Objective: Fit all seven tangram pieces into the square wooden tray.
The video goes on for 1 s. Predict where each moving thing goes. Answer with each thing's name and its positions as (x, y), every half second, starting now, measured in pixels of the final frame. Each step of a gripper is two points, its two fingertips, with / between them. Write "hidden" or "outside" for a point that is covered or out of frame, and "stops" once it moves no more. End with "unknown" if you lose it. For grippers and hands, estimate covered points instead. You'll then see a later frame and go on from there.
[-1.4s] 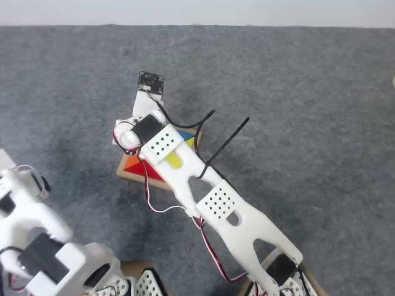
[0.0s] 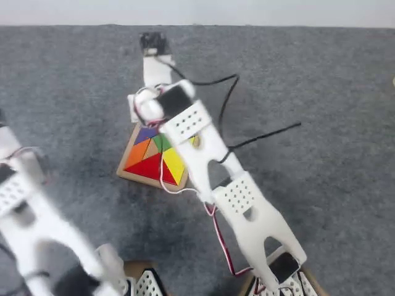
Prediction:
left gripper: (41, 158)/(33, 158) (94, 162)/(86, 165) (104, 175)/(96, 177)
right gripper: (160, 120)/(152, 121) (208, 91)/(201, 91) (238, 117)/(230, 119)

